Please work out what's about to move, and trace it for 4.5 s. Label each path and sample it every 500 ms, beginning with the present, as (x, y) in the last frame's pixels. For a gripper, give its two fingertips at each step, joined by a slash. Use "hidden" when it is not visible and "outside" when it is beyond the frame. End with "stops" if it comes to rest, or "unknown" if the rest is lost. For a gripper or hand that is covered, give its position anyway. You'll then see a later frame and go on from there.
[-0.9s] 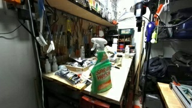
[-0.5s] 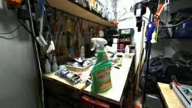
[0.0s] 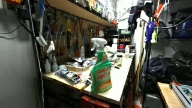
black marker: (115, 67) (115, 67) (115, 67) (115, 67) (115, 67) (115, 67) (115, 67) (115, 61) (113, 59) (112, 61)
gripper: (132, 34)/(130, 32) (130, 52)/(125, 53) (127, 61)/(122, 64) (123, 60)/(118, 62) (120, 65)/(117, 66) (118, 66)/(115, 68) (117, 68)/(116, 68) (117, 61)/(116, 61) (115, 59)/(114, 60) (110, 63)/(110, 64)

